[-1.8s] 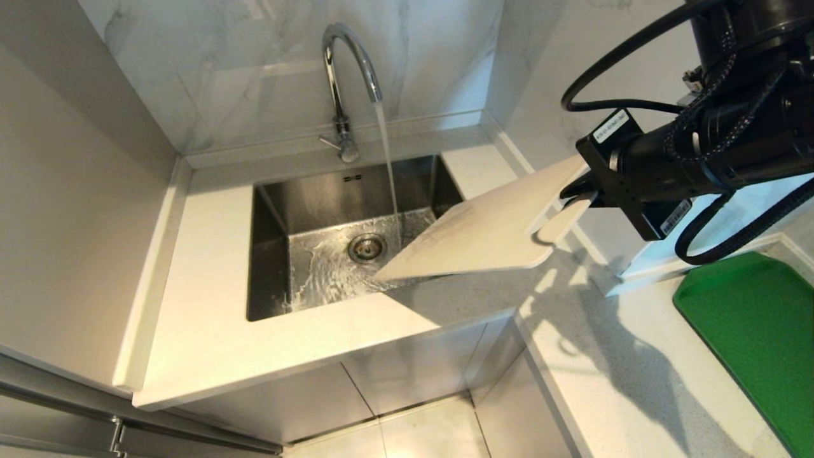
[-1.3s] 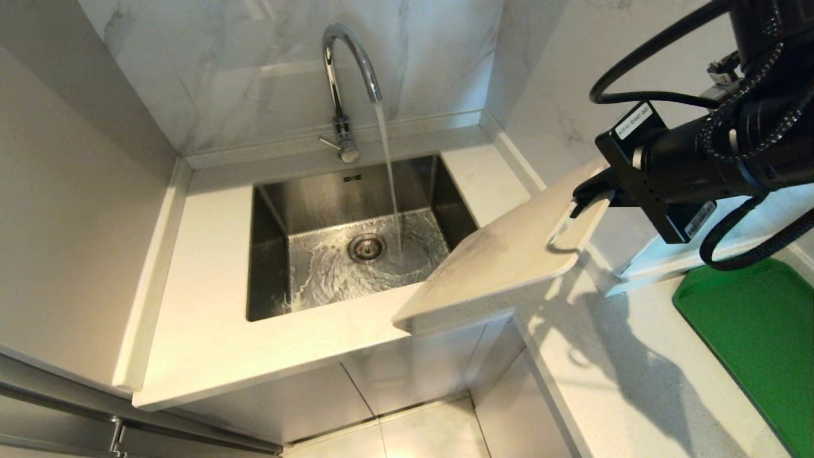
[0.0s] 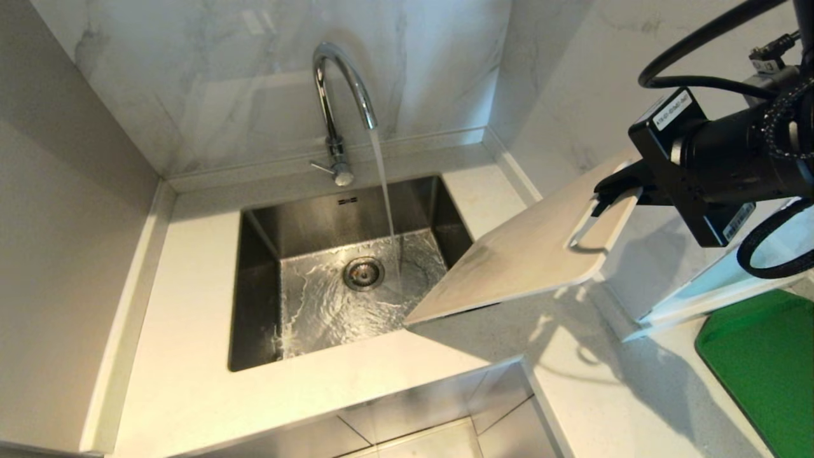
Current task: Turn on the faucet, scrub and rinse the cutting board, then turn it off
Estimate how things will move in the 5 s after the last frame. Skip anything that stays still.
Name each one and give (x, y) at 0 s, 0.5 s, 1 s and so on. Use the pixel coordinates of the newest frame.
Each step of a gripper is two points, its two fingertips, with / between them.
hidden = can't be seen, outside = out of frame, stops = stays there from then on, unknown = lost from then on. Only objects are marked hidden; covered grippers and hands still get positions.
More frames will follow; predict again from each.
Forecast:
beige cutting board: (521, 251) (520, 251) (520, 254) (513, 256) (498, 249) (467, 228) (444, 226) (418, 234) (402, 241) (418, 244) (433, 247)
robot's right gripper: (600, 188)/(604, 193) (601, 187)/(605, 193) (600, 193)/(603, 198) (598, 195)/(601, 200) (579, 185)/(583, 190) (536, 171)/(539, 175) (504, 178)/(507, 182) (477, 184)/(479, 188) (446, 194)/(449, 197) (458, 199)/(460, 202) (495, 196)/(498, 200)

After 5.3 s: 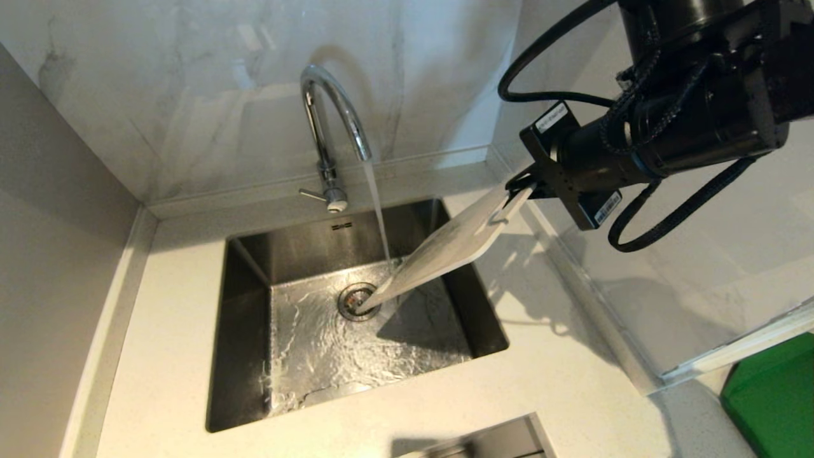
beige cutting board: (441, 248) (457, 263) (473, 277) (481, 276) (465, 235) (457, 230) (460, 232) (460, 226) (468, 226) (478, 229) (468, 233)
yellow and green sponge: hidden hidden hidden (57, 302) (117, 270) (199, 186) (350, 166) (398, 188) (413, 205) (408, 234) (352, 279)
robot's left gripper: outside outside outside (89, 289)/(90, 289) (125, 286)/(126, 285) (226, 189)/(227, 188) (368, 169)/(369, 168) (405, 193)/(406, 192) (421, 206)/(422, 205) (415, 238)/(416, 238) (352, 291)/(353, 290)
robot's right gripper: (512, 186)/(515, 191) (518, 184)/(521, 189) (521, 198)/(524, 202) (530, 226)/(535, 229) (511, 164)/(515, 167) (511, 152)/(515, 156) (514, 148)/(519, 152) (522, 138)/(526, 143) (529, 133)/(533, 138) (529, 132)/(534, 138) (519, 133)/(524, 139)

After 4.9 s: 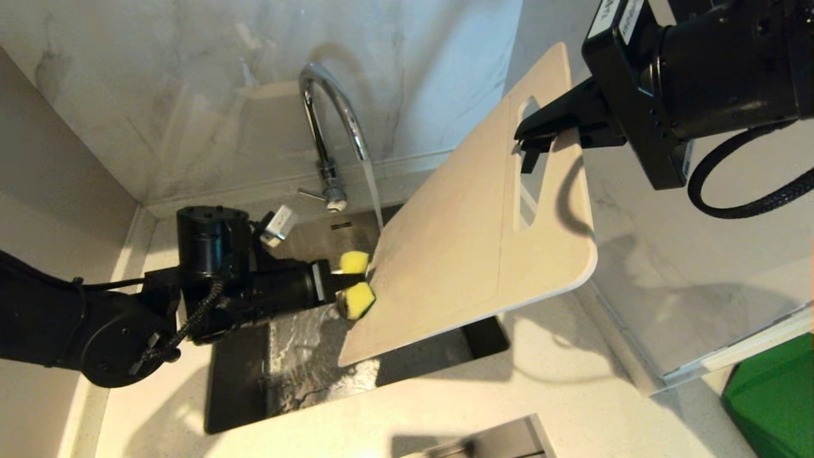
beige cutting board: (468, 233) (464, 238) (459, 245) (476, 249) (464, 250) (451, 259) (415, 251) (398, 243) (403, 240) (408, 238) (432, 234)
yellow and green sponge: (356, 284) (329, 250) (371, 204) (395, 231) (356, 270) (300, 288) (249, 267) (223, 253) (212, 256) (200, 258) (205, 258)
robot's left gripper: (361, 286)/(362, 285) (332, 256)/(333, 256) (375, 197)/(376, 197) (405, 234)/(406, 234) (360, 271)/(361, 271) (304, 304)/(305, 304) (255, 265)/(256, 265) (234, 242)/(235, 242) (221, 250)/(222, 250) (218, 255)/(219, 255) (224, 260)/(225, 260)
robot's right gripper: (520, 133)/(524, 139) (518, 136)/(522, 142) (515, 134)/(519, 140) (513, 131)/(518, 138) (510, 132)/(515, 139) (505, 141)/(510, 148) (463, 150)/(468, 156) (422, 162)/(426, 167) (436, 165)/(439, 169) (452, 168)/(455, 172) (465, 158)/(468, 162)

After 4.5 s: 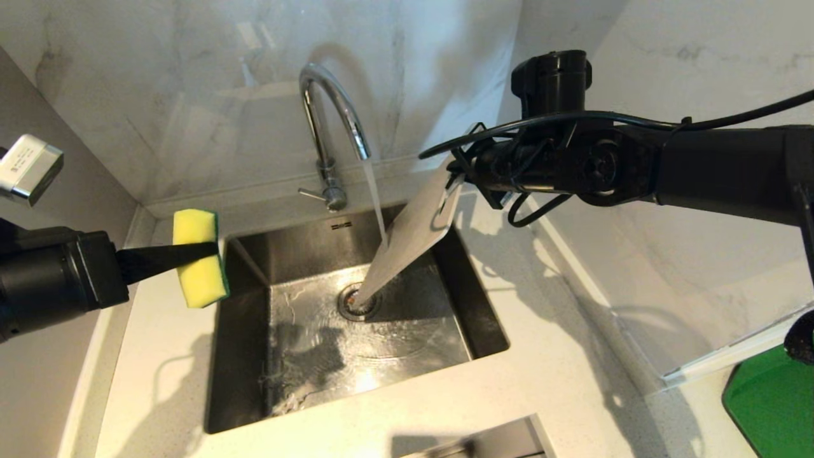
beige cutting board: (408, 238) (433, 234) (458, 230) (481, 249) (502, 283) (524, 316) (519, 341) (509, 364) (499, 385) (491, 391) (472, 395)
robot's right gripper: (453, 168)/(455, 171) (466, 156)/(470, 160) (513, 137)/(517, 143) (561, 121)/(565, 129) (572, 166)/(577, 173) (580, 232)/(585, 239) (575, 280)/(580, 285) (613, 349)/(617, 353) (632, 411)/(641, 414) (638, 421)/(649, 425) (605, 418)/(615, 422)

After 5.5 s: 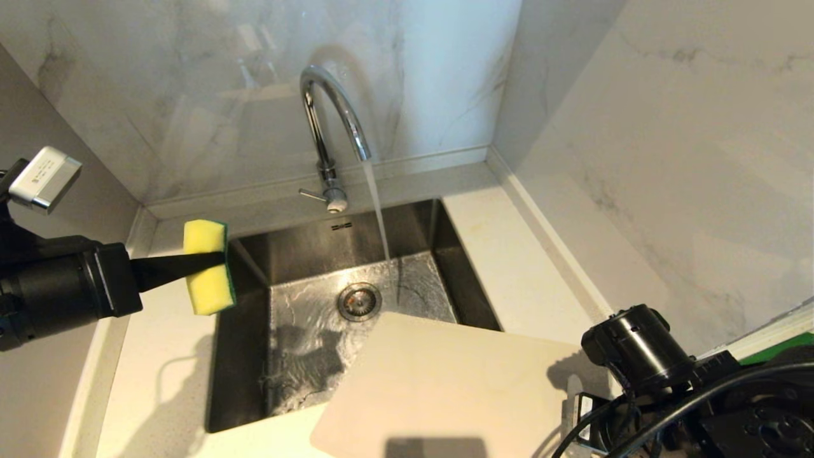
beige cutting board: (457, 401) (446, 398) (445, 392) (452, 374) (453, 366) stops
yellow and green sponge: (209, 267) (209, 270) (210, 274) (210, 285) (210, 289) (210, 287) (208, 282) stops
robot's left gripper: (225, 265)/(226, 265) (225, 268)/(226, 268) (226, 272)/(227, 272) (225, 285)/(226, 285) (225, 287)/(226, 287) (225, 284)/(226, 284) (225, 280)/(226, 280) stops
robot's right gripper: (592, 431)/(602, 434) (576, 427)/(585, 430) (569, 414)/(578, 417) (570, 399)/(579, 402) (554, 379)/(591, 391) (551, 364)/(609, 383) (570, 336)/(640, 355) (666, 308)/(669, 308) (759, 256)/(762, 257) outside outside

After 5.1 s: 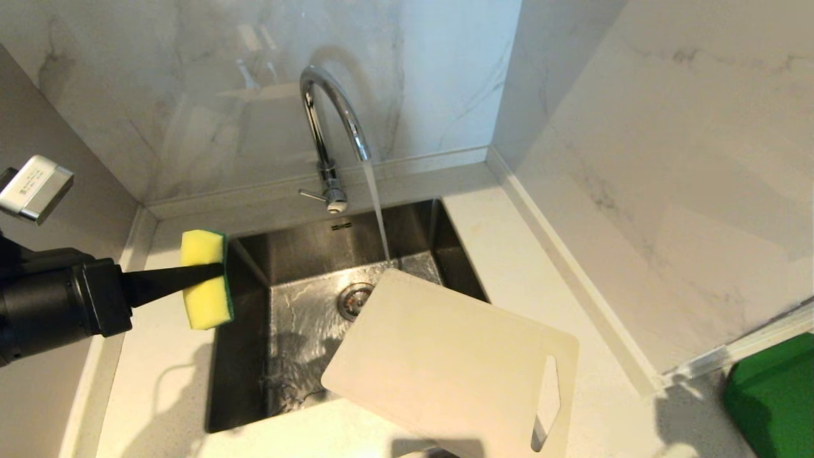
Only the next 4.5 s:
yellow and green sponge: (207, 279) (207, 281) (206, 290) (204, 300) (197, 291) (192, 283) (202, 293) (210, 302) (188, 328) (164, 336)
robot's left gripper: (225, 277)/(226, 277) (225, 279)/(226, 279) (223, 285)/(224, 286) (224, 298)/(224, 298) (217, 288)/(217, 288) (213, 279)/(214, 279) (220, 289)/(221, 290) (226, 307)/(227, 307) (201, 328)/(203, 328) (172, 335)/(173, 335)

